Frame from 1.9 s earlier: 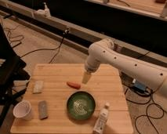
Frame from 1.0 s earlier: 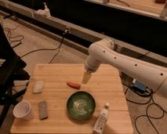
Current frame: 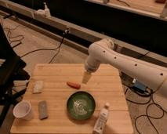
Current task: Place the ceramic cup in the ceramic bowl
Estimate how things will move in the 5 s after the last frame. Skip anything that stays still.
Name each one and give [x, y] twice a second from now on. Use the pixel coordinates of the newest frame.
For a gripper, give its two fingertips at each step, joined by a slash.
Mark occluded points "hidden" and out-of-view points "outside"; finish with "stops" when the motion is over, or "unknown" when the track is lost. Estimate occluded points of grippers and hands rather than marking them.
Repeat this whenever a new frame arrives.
robot's right gripper: [85, 83]/[88, 67] [83, 82]/[87, 66] [72, 79]/[76, 64] [57, 79]/[60, 62] [46, 83]/[46, 65] [45, 85]/[45, 66] [36, 91]/[35, 73] [23, 99]/[23, 80] [19, 101]/[19, 83] [20, 106]/[20, 88] [18, 113]/[19, 97]

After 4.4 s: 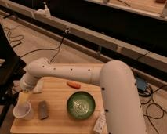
white cup: [23, 110] [23, 110] [23, 110] [24, 109] [32, 102] [47, 97] [55, 94] [66, 92] [80, 93] [81, 95] [82, 98]
robot's right gripper: [20, 105]/[20, 86] [18, 112]/[20, 94] [18, 112]/[19, 104] [23, 106]/[23, 102] [34, 98]/[34, 94] [52, 93]/[53, 88] [64, 88]/[66, 84] [68, 88]/[70, 84] [84, 90]/[86, 87] [83, 92]/[85, 89] [87, 96]/[90, 93]

